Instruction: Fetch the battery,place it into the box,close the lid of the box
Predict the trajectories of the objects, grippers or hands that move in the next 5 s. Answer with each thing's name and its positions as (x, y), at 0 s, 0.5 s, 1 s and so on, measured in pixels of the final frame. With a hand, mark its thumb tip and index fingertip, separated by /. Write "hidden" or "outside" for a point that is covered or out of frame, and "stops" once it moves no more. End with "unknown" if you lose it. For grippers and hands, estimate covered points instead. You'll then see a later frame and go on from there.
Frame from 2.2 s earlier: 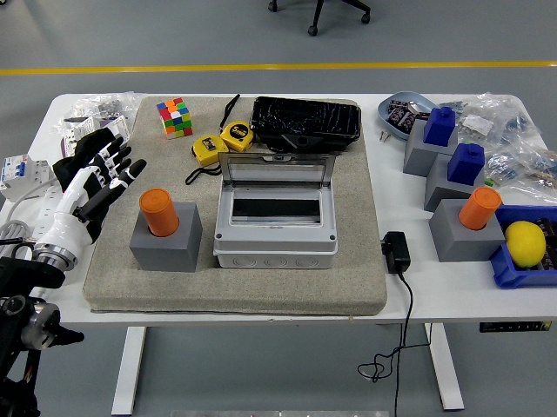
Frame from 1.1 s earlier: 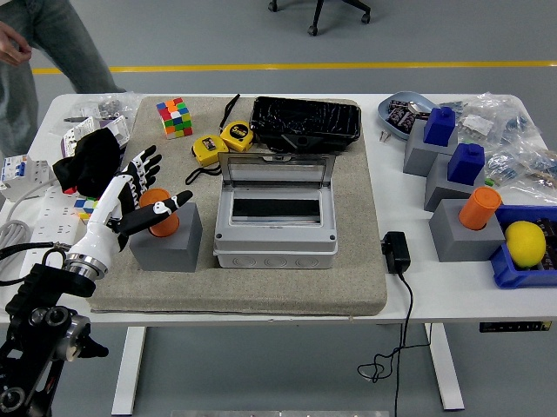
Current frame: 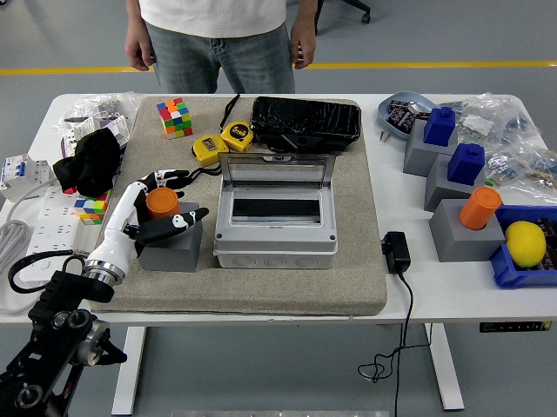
orange cylindrical battery: (164, 213) (160, 215) (158, 215) (150, 213) (148, 204) (197, 208) (278, 223) (288, 213) (275, 195) (276, 201) (272, 205)
left robot hand: (207, 211)/(188, 173) (204, 211)/(184, 192) (201, 210)/(178, 208) (195, 206)/(170, 205) (195, 193)/(168, 192) (249, 211)/(221, 188) (335, 254)/(308, 193) (346, 232)/(321, 182) (330, 208)/(306, 175) (331, 216)/(308, 180) (331, 221)/(304, 185)
human hand on the left: (151, 63)/(145, 70) (199, 45)/(193, 51) (195, 54)/(189, 61) (195, 48)/(188, 55) (195, 47)/(188, 55) (200, 45)/(192, 53) (209, 43)/(200, 52) (214, 24)/(209, 30) (223, 31)/(218, 36) (219, 31)/(215, 37) (218, 29)/(214, 34)
human hand on the right: (293, 61)/(298, 68) (342, 67)/(346, 76) (328, 49)/(332, 56) (325, 52)/(330, 59) (322, 51)/(326, 59) (316, 49)/(318, 58) (305, 50)/(304, 59) (273, 148)/(263, 156) (275, 156)/(265, 166) stops

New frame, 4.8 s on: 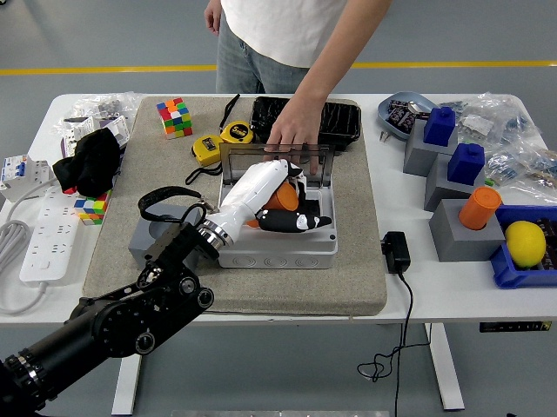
orange cylindrical battery: (272, 204) (271, 205) (280, 208) (285, 214) stops
transparent box lid: (277, 164) (277, 164) (277, 164) (277, 164) (277, 164) (277, 164) (277, 164) (277, 164) (277, 168) (279, 179) (278, 198)
left robot hand: (331, 221)/(305, 185) (331, 221)/(304, 185) (339, 236)/(325, 196) (360, 243)/(351, 205) (329, 185)/(323, 168) (263, 71)/(263, 65) (285, 117)/(269, 85) (293, 169)/(271, 129) (301, 189)/(280, 150) (316, 213)/(297, 171) (335, 236)/(317, 192)
human hand on the left: (218, 29)/(214, 34) (218, 29)/(214, 35) (218, 29)/(214, 35) (218, 29)/(214, 35) (217, 29)/(213, 35) (217, 29)/(213, 34) (216, 29)/(213, 35) (216, 30)/(212, 35) (216, 30)/(212, 35) (211, 23)/(208, 28) (175, 14)/(173, 20)
human hand on the right: (275, 159)/(265, 170) (275, 159)/(265, 170) (275, 159)/(265, 171) (275, 159)/(265, 172) (274, 159)/(265, 172) (275, 159)/(265, 172) (275, 159)/(265, 172) (275, 159)/(265, 172) (277, 156)/(267, 166) (280, 152)/(271, 162) (277, 152)/(267, 159)

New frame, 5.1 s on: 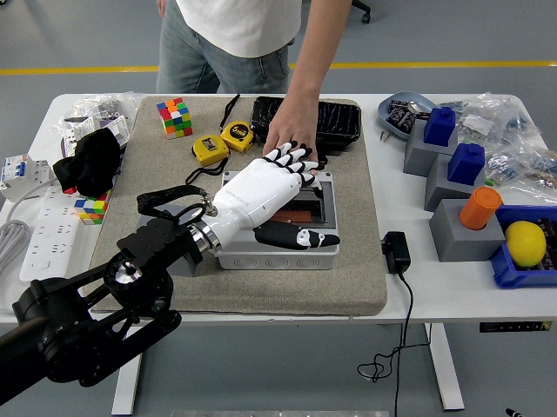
left robot hand: (339, 240)/(321, 195) (305, 140)/(293, 131) (109, 42)/(153, 46) (81, 76)/(77, 66) (87, 101)/(60, 77) (98, 110)/(70, 85) (102, 112)/(77, 88) (106, 113)/(82, 89) stops
human hand on the right: (275, 153)/(265, 158) (162, 54)/(178, 60) outside outside outside outside outside outside outside outside outside

